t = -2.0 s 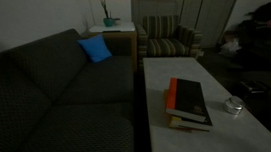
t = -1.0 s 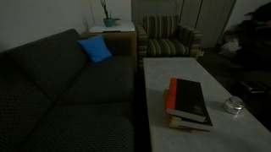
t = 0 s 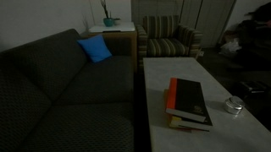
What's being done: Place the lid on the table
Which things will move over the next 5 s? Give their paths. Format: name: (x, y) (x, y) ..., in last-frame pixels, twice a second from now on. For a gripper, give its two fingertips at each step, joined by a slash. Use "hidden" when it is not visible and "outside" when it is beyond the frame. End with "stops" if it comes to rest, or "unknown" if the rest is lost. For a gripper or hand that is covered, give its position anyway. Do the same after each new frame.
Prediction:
black two-finger gripper: outside outside outside outside outside outside outside (257, 36)/(269, 37) (247, 45)/(264, 47) (237, 67)/(257, 67) (238, 78)/(258, 79)

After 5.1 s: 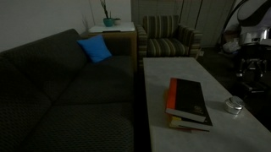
black two-finger gripper: (239, 80)/(259, 81) (238, 82)/(258, 83) (240, 93)/(261, 95) (240, 96)/(261, 97) (238, 96)/(259, 98) (234, 97)/(255, 100) (231, 98)/(251, 101) (230, 99)/(249, 102) (230, 100)/(248, 103) stops

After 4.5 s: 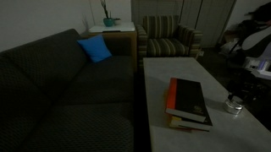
black two-finger gripper: (230, 100)/(246, 104) (231, 100)/(247, 104) (232, 100)/(247, 104) (231, 100)/(247, 104) (228, 99)/(247, 103) (228, 99)/(247, 103) (231, 99)/(248, 101) (230, 95)/(246, 98) (225, 88)/(243, 94) (225, 89)/(244, 94) (225, 93)/(245, 99)

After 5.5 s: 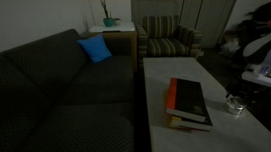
round silver lid: (239, 102) (239, 102) (238, 102) (237, 101) (237, 101) (238, 101) (238, 101) (234, 101) (228, 102) (225, 103) (225, 102)
small shiny glass jar: (235, 107) (235, 107) (235, 107) (235, 107) (235, 107) (236, 107) (236, 107) (232, 107) (225, 108) (223, 108) (223, 107)
black two-finger gripper: (227, 98)/(247, 106) (228, 100)/(248, 108) (228, 100)/(247, 107) (229, 100)/(245, 105) (229, 100)/(245, 104) (230, 100)/(246, 104) (230, 100)/(246, 103) (226, 100)/(242, 103) (220, 102)/(236, 105) (218, 102)/(234, 105) (218, 101)/(234, 104)

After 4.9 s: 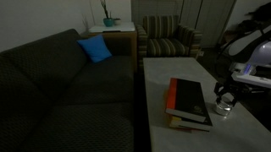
round silver lid: (225, 102) (227, 100) (229, 100) (229, 101) (230, 101) (229, 100) (228, 99) (226, 97) (226, 98) (227, 99) (233, 98)
black two-finger gripper: (218, 101)/(233, 105) (220, 99)/(236, 103) (221, 98)/(237, 103) (221, 99)/(237, 103) (221, 99)/(237, 103) (221, 99)/(237, 103) (220, 98)/(236, 102) (218, 96)/(233, 100) (218, 97)/(233, 101) (219, 98)/(234, 102) (225, 97)/(241, 102)

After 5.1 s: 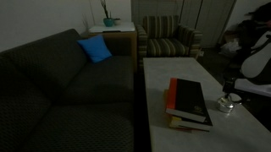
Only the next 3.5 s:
round silver lid: (234, 98) (233, 106) (232, 111) (232, 114) (232, 117) (232, 120) (231, 123) (231, 123)
black two-finger gripper: (226, 97)/(241, 102) (225, 105)/(241, 110) (223, 111)/(238, 116) (222, 114)/(239, 118) (223, 117)/(239, 122) (221, 119)/(240, 124) (217, 118)/(240, 123) (217, 117)/(240, 122)

